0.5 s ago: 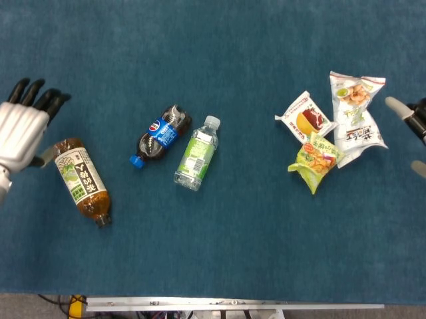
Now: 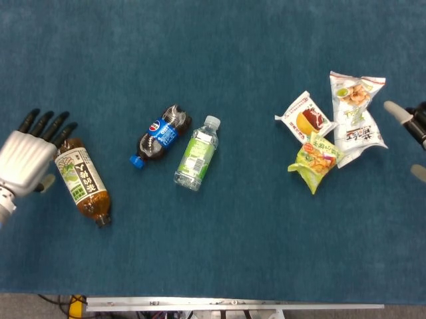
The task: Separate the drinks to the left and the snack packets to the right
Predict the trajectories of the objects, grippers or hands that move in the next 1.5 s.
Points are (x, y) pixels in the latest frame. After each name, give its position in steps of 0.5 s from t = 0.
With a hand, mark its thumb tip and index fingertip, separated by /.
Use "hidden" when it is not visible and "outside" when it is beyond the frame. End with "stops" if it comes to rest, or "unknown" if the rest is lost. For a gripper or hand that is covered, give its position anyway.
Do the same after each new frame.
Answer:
brown tea bottle: (82, 181) (108, 167) (118, 161) (118, 161)
Pepsi bottle: (162, 135) (166, 134) (170, 135) (171, 136)
left robot hand: (53, 177)/(76, 125) (80, 179)/(103, 128) (78, 166)/(99, 113) (38, 148)/(37, 88)
right robot hand: (413, 168)/(386, 104) (416, 169)/(391, 103) (421, 166)/(401, 99) outside

